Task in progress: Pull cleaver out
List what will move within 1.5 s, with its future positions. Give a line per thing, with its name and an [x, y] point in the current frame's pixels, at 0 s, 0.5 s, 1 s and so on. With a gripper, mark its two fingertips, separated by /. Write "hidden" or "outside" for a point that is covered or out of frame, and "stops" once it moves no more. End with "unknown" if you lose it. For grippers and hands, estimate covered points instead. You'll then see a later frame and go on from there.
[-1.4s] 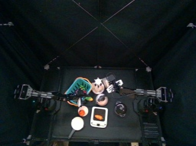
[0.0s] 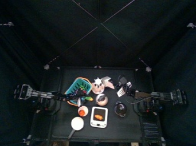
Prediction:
toy cleaver: [113, 86] [111, 92] [110, 95] [110, 96]
left gripper: [89, 103]/[89, 98] [89, 103]/[89, 98] [87, 105]/[88, 99] [85, 106]/[87, 101]
right gripper: [115, 87]/[115, 86] [116, 93]/[116, 91] [116, 97]/[117, 95] [116, 97]/[116, 95]

